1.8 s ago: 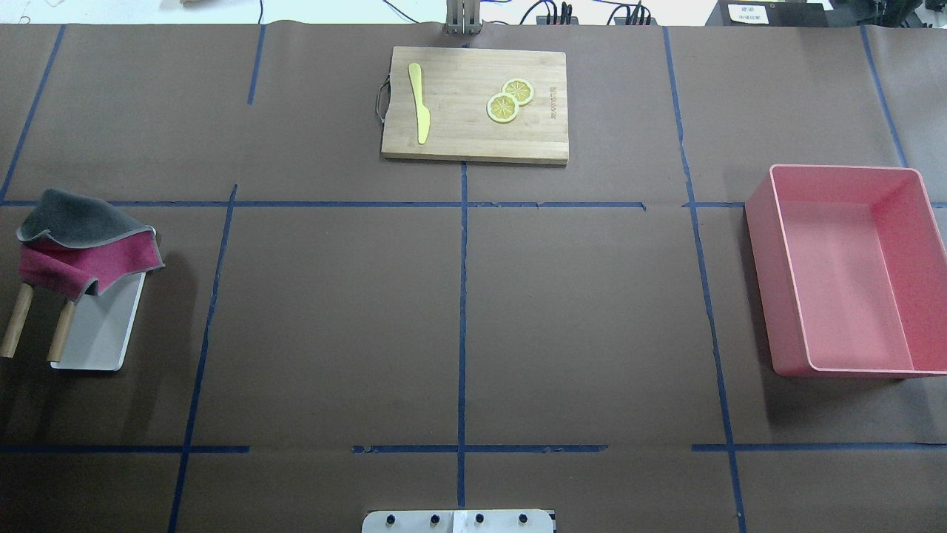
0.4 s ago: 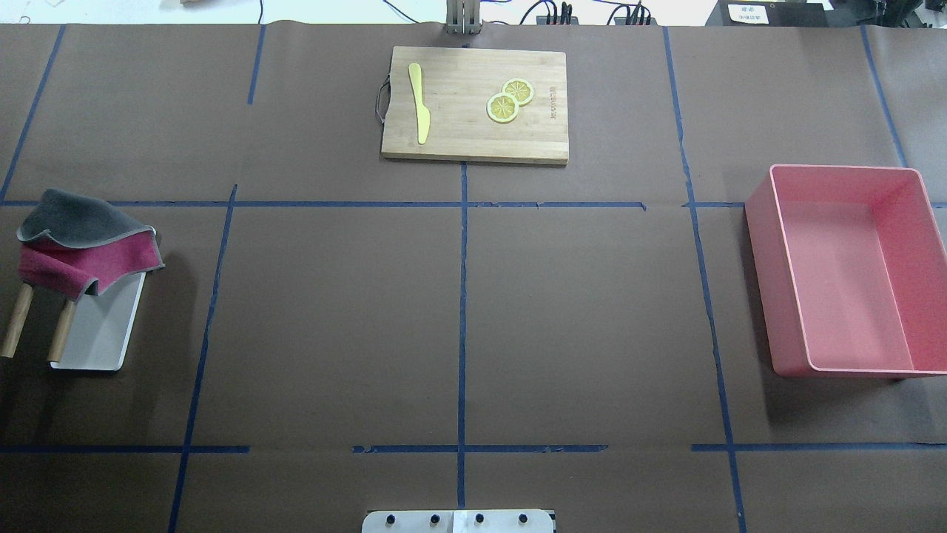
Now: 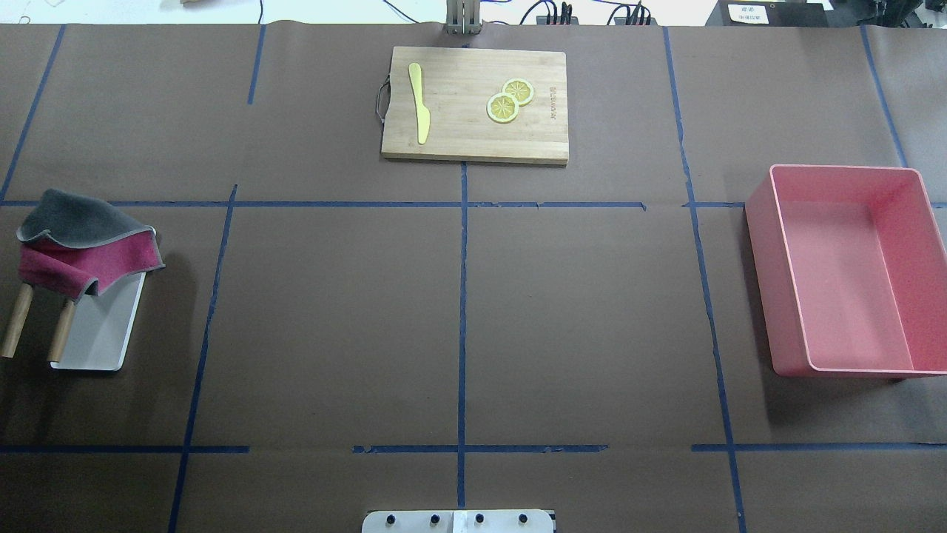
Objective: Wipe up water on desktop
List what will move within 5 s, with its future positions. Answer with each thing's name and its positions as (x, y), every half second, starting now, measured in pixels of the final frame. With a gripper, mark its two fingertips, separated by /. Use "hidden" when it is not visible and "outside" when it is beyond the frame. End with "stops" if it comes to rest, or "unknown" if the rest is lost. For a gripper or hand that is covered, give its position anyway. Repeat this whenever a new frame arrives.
pink and gray cloth: (84, 244) (84, 244) (84, 244) (84, 244) (84, 244) (84, 246) (84, 246) (84, 244) (87, 237) (113, 200) (201, 194)
robot's left gripper: outside outside outside/(8, 203) outside/(46, 227) outside/(49, 232) (10, 230)/(55, 233) (28, 235)/(59, 237) (43, 235)/(48, 236) (45, 229)/(47, 229) (75, 196)/(78, 196) (178, 180)/(180, 178)

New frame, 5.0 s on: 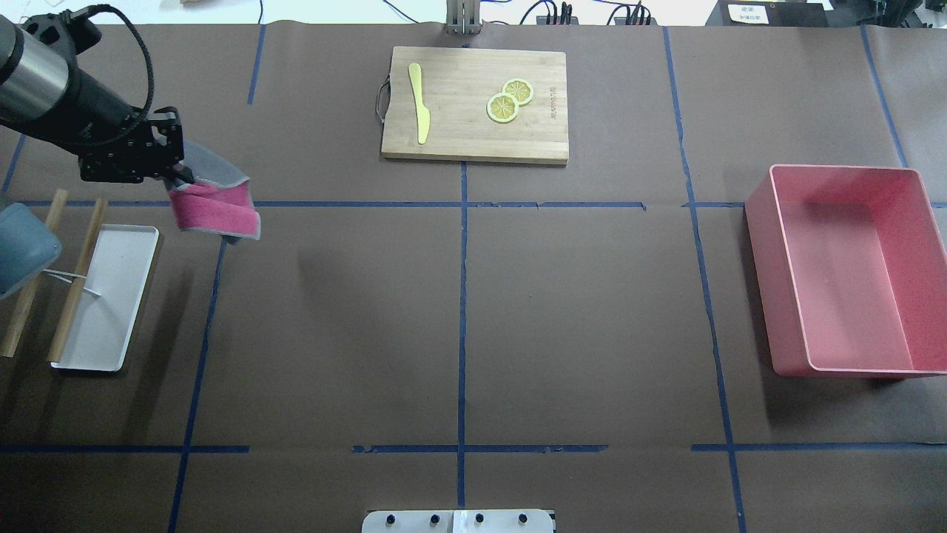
pink and gray cloth: (212, 194) (301, 211) (355, 219) (401, 214) (434, 201) (448, 200) (461, 208) (469, 212) (470, 212) (466, 212) (479, 225)
robot's left gripper: (189, 180)/(191, 178) (282, 190)/(285, 188) (344, 198)/(346, 195) (381, 188)/(383, 186) (417, 169)/(418, 166) (429, 166)/(430, 164) (443, 181)/(445, 178) (455, 181)/(456, 178) stops
robot's right gripper: outside (921, 175)/outside (757, 162)/(790, 119) (585, 193)/(623, 147) (504, 225)/(545, 177) (477, 241)/(519, 191) (475, 243)/(517, 192) (474, 244)/(516, 194) (476, 245)/(511, 201) (490, 228)/(494, 222) (492, 225)/(493, 223)

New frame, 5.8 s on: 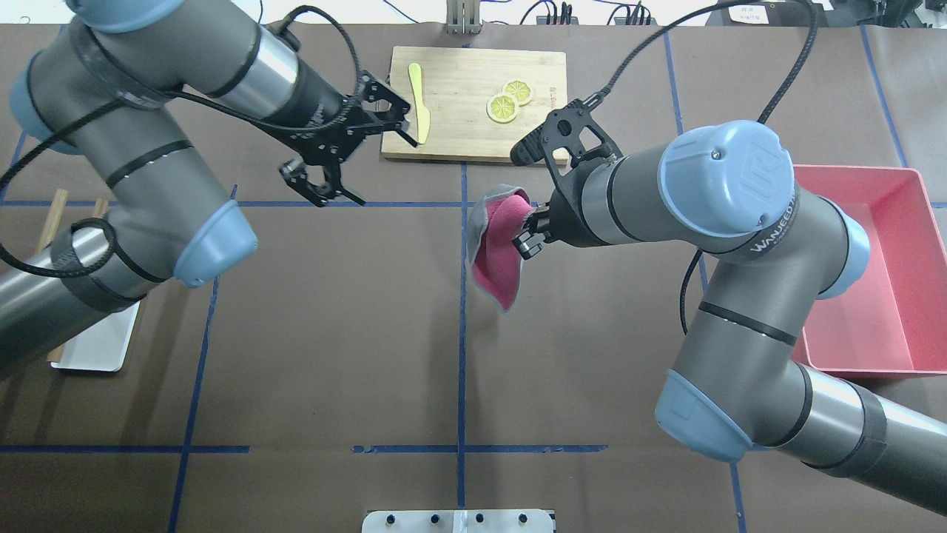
pink and gray cloth: (499, 244) (540, 256) (552, 262) (561, 267) (559, 294) (541, 338) (509, 339) (518, 324) (576, 317) (580, 320) (536, 325)
robot's left gripper: (361, 197)/(408, 146) (241, 163)/(296, 139) (88, 134)/(146, 141) outside outside outside stops
robot's right gripper: (523, 226)/(525, 225) (561, 240)/(563, 239) (572, 248)/(574, 248) (582, 254)/(584, 254) (577, 296)/(579, 296) (559, 335)/(562, 335) (488, 315)/(491, 315) (534, 315)/(537, 315) (627, 321)/(629, 321) (668, 326)/(671, 326) (557, 320)/(560, 320)

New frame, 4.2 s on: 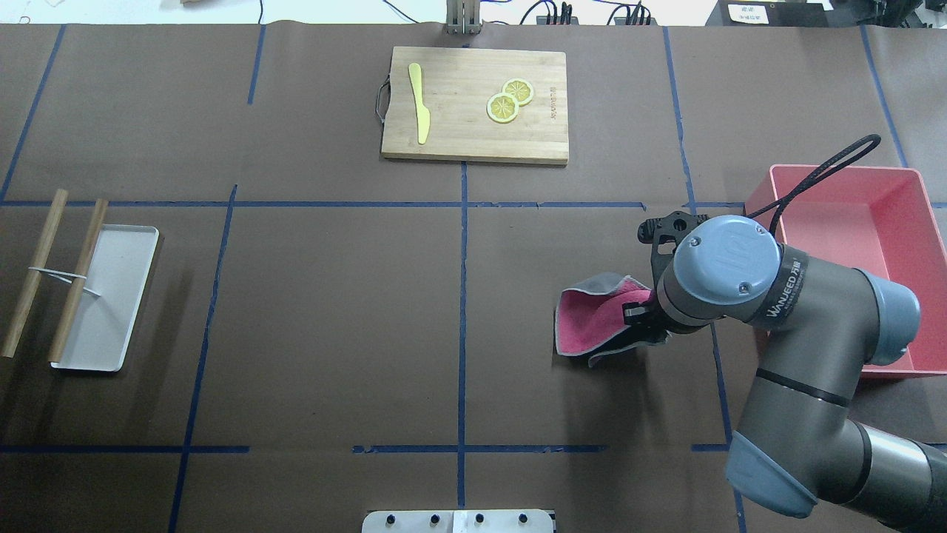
pink and gray cloth: (607, 317) (562, 322) (504, 325) (479, 324) (535, 305) (611, 248) (731, 215) (849, 204) (888, 231) (833, 283) (833, 283)
robot's right gripper: (656, 324)/(659, 324) (640, 321)/(642, 321) (502, 322)/(505, 322) (490, 326)/(492, 326) (576, 314)/(578, 314) (639, 248)/(641, 248) (761, 182)/(764, 182) (918, 189)/(921, 189) outside (941, 209)/outside outside

